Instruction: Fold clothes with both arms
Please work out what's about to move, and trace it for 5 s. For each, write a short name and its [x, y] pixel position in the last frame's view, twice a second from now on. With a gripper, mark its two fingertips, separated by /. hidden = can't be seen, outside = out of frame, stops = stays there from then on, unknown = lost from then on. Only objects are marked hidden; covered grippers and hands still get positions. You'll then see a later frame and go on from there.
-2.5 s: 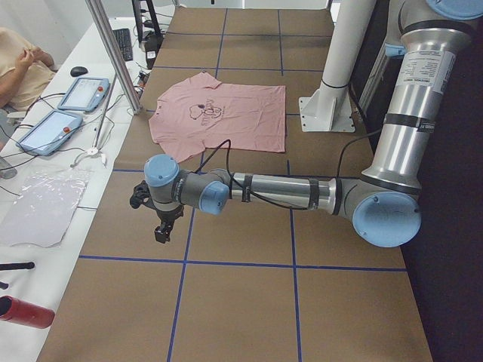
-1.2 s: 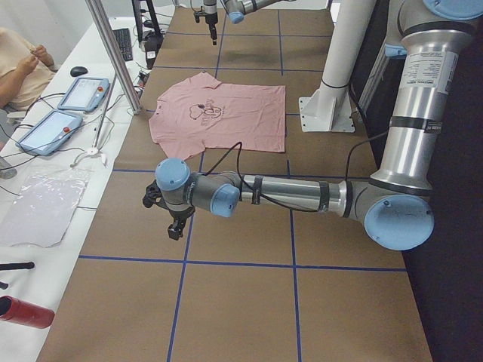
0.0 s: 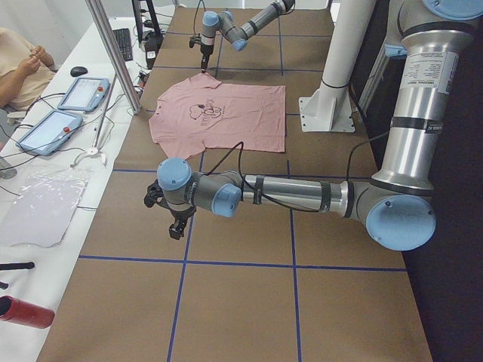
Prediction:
robot's left gripper: [182, 235]/[193, 212] [181, 235]/[193, 212] [181, 235]/[193, 212] [181, 234]/[193, 211] [181, 231]/[193, 209] [180, 229]/[193, 207] [180, 225]/[193, 202] [176, 204]/[188, 183] [182, 173]/[190, 156] [177, 167]/[183, 153] [176, 165]/[180, 155]
robot's right gripper: [204, 75]/[206, 70] [205, 74]/[205, 74] [200, 75]/[200, 75] [193, 87]/[193, 86] [189, 91]/[192, 86] [187, 89]/[191, 82] [187, 84]/[191, 79] [189, 66]/[193, 62] [193, 42]/[196, 40] [197, 37]/[199, 34] [199, 36]/[201, 34]

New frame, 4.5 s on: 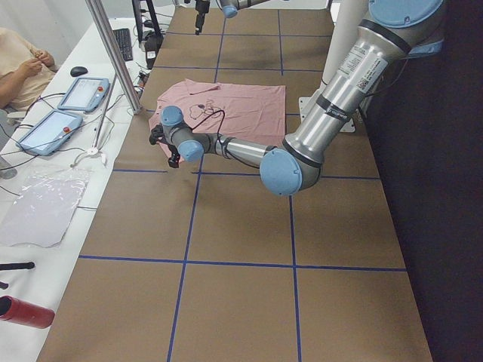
robot's left gripper: [177, 167]/[183, 153] [175, 165]/[180, 155] [176, 168]/[180, 158] [176, 169]/[180, 160] [175, 168]/[179, 159] [175, 166]/[178, 160] [176, 150]/[176, 150] [183, 129]/[183, 129] [181, 127]/[181, 126] [187, 122]/[190, 111] [200, 131]/[203, 117]
robot's right gripper: [197, 37]/[200, 34] [199, 36]/[201, 34] [199, 36]/[201, 33] [199, 36]/[201, 33] [199, 36]/[201, 33] [199, 36]/[201, 33] [198, 37]/[200, 34] [197, 37]/[199, 34] [197, 39]/[198, 36] [198, 46]/[201, 43] [224, 72]/[229, 69]

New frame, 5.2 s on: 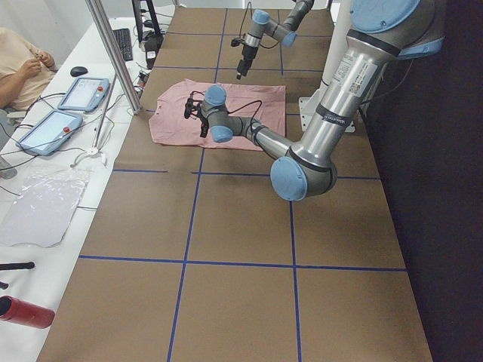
robot's left gripper: [202, 135]/[206, 121] [205, 140]/[208, 125] [214, 140]/[217, 124] [215, 140]/[217, 125] [215, 142]/[217, 126] [217, 142]/[219, 127] [255, 139]/[252, 124] [287, 150]/[280, 136] [290, 154]/[283, 142] [287, 154]/[282, 145] [284, 146]/[284, 146]
robot's right gripper: [240, 81]/[245, 78] [272, 87]/[276, 83] [280, 88]/[285, 84] [282, 89]/[286, 86] [282, 89]/[285, 87] [283, 88]/[284, 88] stops

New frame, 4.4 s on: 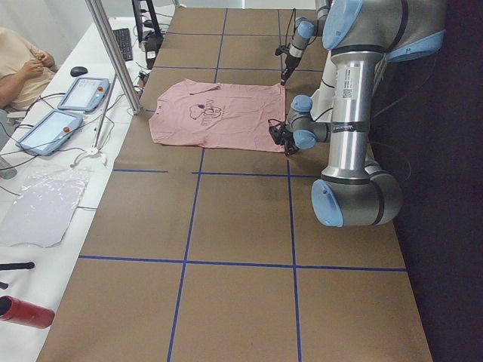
pink T-shirt: [218, 115] [224, 114] [229, 112] [231, 111] [221, 112] [211, 112] [207, 113] stops
robot's left gripper: [287, 154]/[282, 145] [284, 148]/[284, 148] [290, 134]/[290, 134] [300, 120]/[300, 120] [253, 118]/[253, 118] [208, 124]/[207, 124] [190, 122]/[190, 122] [184, 134]/[184, 134] [183, 134]/[182, 131] [183, 131]/[182, 126] [183, 131]/[182, 126]
robot's right gripper: [282, 86]/[282, 86] [282, 85]/[282, 85] [285, 75]/[285, 75] [281, 63]/[281, 63] [241, 72]/[241, 72] [206, 69]/[206, 69] [193, 68]/[194, 68] [192, 76]/[192, 75] [190, 77]/[191, 76] [199, 79]/[200, 78] [228, 80]/[231, 78]

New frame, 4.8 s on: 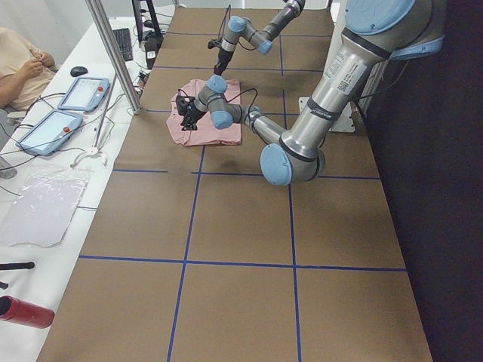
pink T-shirt: [205, 113] [205, 113] [205, 113] [208, 112] [215, 108] [223, 105] [251, 97] [256, 97] stops
robot's left gripper: [183, 131]/[182, 126] [184, 132]/[183, 127] [184, 133]/[183, 128] [184, 134]/[183, 129] [184, 134]/[183, 129] [186, 132]/[185, 126] [197, 125]/[196, 119] [217, 121]/[215, 115] [255, 125]/[252, 117] [265, 131]/[262, 123] [266, 132]/[262, 125]
robot's right gripper: [217, 81]/[220, 79] [238, 82]/[241, 80] [239, 84]/[242, 81] [239, 83]/[240, 82] [239, 80]/[239, 80] [259, 74]/[259, 74] [295, 72]/[295, 72] [306, 73]/[307, 71] [265, 61]/[269, 58] [240, 60]/[246, 58] [238, 62]/[244, 59]

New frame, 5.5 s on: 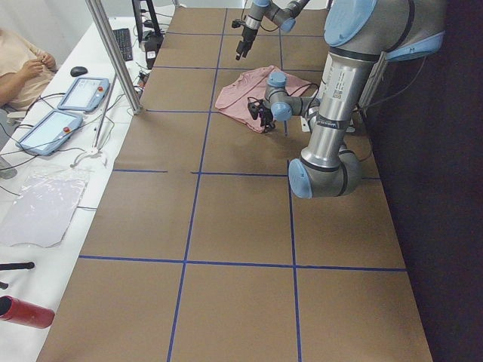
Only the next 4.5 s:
pink T-shirt: [260, 97] [255, 98] [250, 100] [241, 104] [230, 110] [225, 113] stops
robot's left gripper: [265, 132]/[262, 126] [261, 130]/[261, 130] [244, 127]/[244, 127] [197, 124]/[197, 124] [177, 119]/[176, 115] [190, 116]/[189, 107] [192, 116]/[191, 107] stops
robot's right gripper: [237, 61]/[243, 59] [237, 61]/[244, 58] [238, 61]/[244, 58] [238, 60]/[244, 58] [242, 67]/[247, 65] [254, 88]/[259, 84] [262, 100]/[266, 96] [265, 101]/[269, 97] stops

